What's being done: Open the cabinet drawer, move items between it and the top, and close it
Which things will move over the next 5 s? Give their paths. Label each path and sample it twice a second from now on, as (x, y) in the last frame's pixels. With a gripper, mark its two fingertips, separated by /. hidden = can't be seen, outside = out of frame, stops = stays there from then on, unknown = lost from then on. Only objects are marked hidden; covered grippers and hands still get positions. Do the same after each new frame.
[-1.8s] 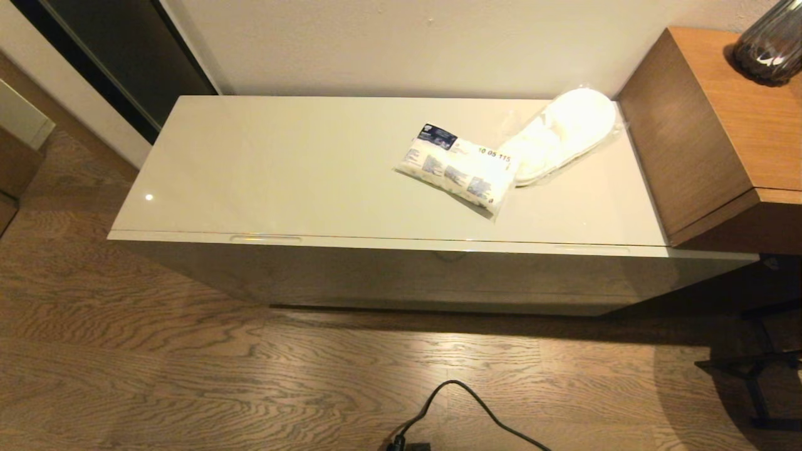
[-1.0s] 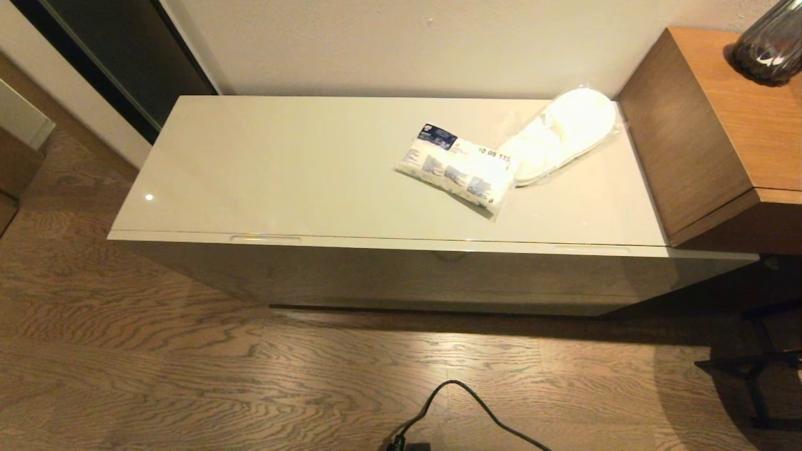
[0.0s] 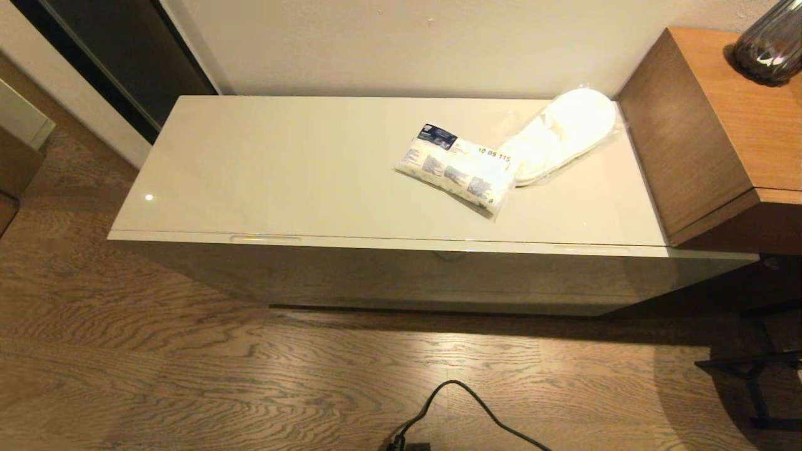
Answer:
glossy cream drawer: (432, 258) (432, 258) (432, 258) (432, 258) (432, 258) (432, 258) (432, 258) (432, 258) (432, 259) (431, 284) (428, 317)
robot's right gripper: outside outside outside outside (661, 252)/(663, 252) (583, 231)/(585, 231) (586, 248)/(587, 248) (580, 248)/(581, 248) (580, 264)/(581, 264) (594, 322)/(596, 323) (638, 340)/(640, 340)

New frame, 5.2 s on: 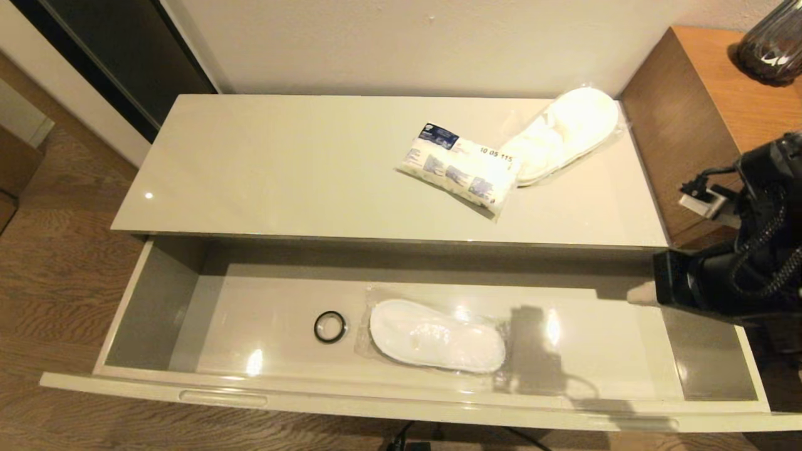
white and blue packet: (457, 169) (457, 169) (457, 169) (457, 169) (457, 169) (459, 168) (471, 167) (510, 177) (549, 187) (582, 284) (566, 337)
robot's right gripper: (632, 301)/(634, 301) (571, 243)/(573, 242) (519, 198)/(520, 197) (478, 187)/(503, 169) (457, 185)/(499, 159) (456, 189)/(493, 168) (471, 181)/(483, 174) (497, 159)/(510, 152) (556, 187)/(570, 176) (629, 326)/(642, 313) (596, 364)/(609, 356)

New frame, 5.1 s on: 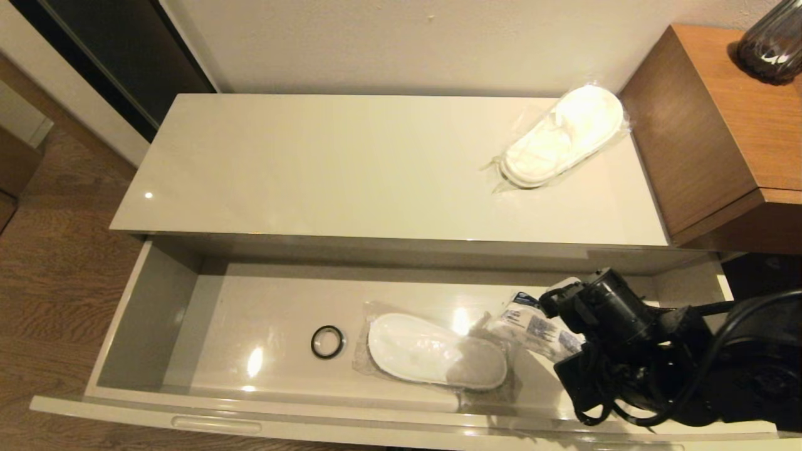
white and blue packet: (551, 337) (526, 346) (533, 347) stops
robot's right gripper: (577, 361)/(590, 354) (539, 361)/(550, 356) (538, 360)/(567, 348) (546, 350)/(596, 332) (642, 340)/(691, 329) (786, 347)/(789, 347) outside outside outside outside outside

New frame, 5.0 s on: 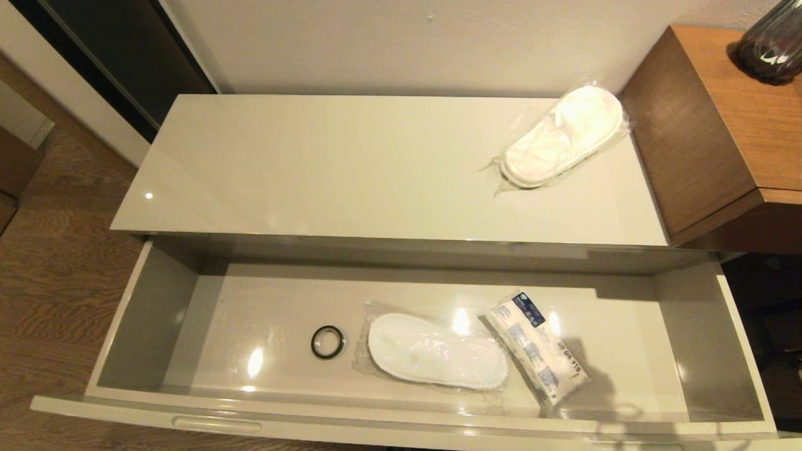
plastic-wrapped white slippers: (563, 137) (563, 137) (563, 137) (563, 137) (563, 137) (560, 136) (560, 135) (563, 139) (566, 142) (573, 147) (638, 175)
robot's right gripper: outside (669, 158)/(670, 159) (583, 160)/(614, 166) (548, 142)/(603, 147) (532, 163)/(589, 172) (528, 166)/(583, 180) (525, 166)/(581, 181) (536, 171)/(565, 179) (551, 186)/(553, 186) (586, 170)/(588, 170) (676, 171)/(678, 171)

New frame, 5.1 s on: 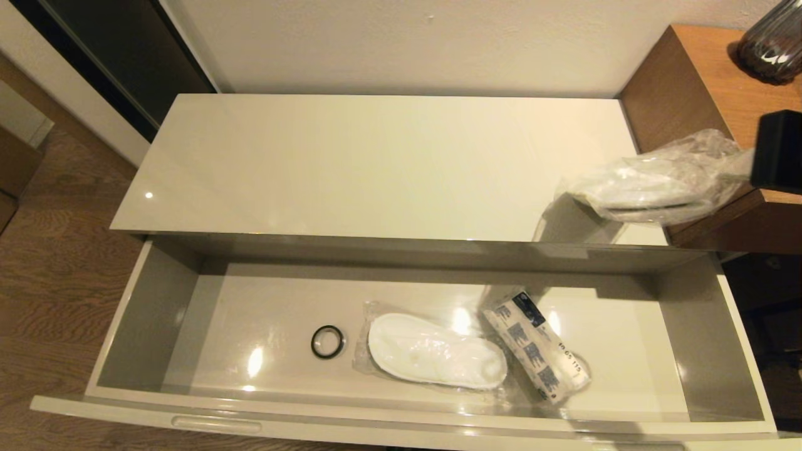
plastic-wrapped white slippers: (655, 183) (715, 247) (721, 307) (657, 347) (596, 349) (552, 328) (517, 294) (507, 288) stops
robot's right gripper: (714, 174)/(717, 174) outside outside (724, 331)/(727, 330) (607, 326)/(632, 322) (561, 335)/(615, 332) (526, 255)/(589, 257) (521, 305)/(594, 292) (521, 261)/(592, 260) (533, 254)/(567, 254) (531, 247)/(532, 247)

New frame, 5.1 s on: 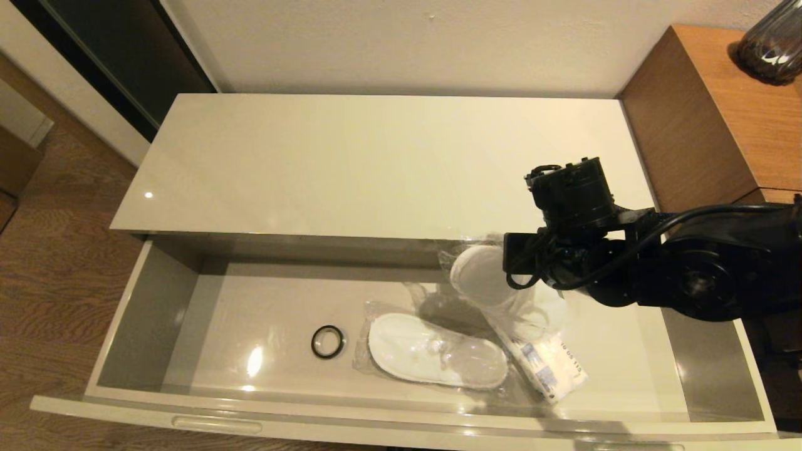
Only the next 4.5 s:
glossy cream drawer: (426, 346) (426, 346) (426, 346) (426, 346) (426, 346) (426, 346) (426, 346) (426, 346) (426, 346) (427, 327)
white and blue packet: (535, 350) (535, 350) (535, 350) (535, 350) (535, 350) (535, 350) (535, 350) (535, 350) (535, 350) (532, 328)
plastic-wrapped white slippers: (505, 288) (488, 294) (466, 293) (464, 293) (464, 293) (464, 293) (464, 293) (464, 293) (464, 293) (463, 273)
robot's right gripper: (528, 246)/(529, 246) (496, 257)/(497, 257) (471, 308)/(473, 308) (578, 308)/(580, 308) (762, 429)/(765, 429) outside outside outside outside (605, 434)/(607, 435)

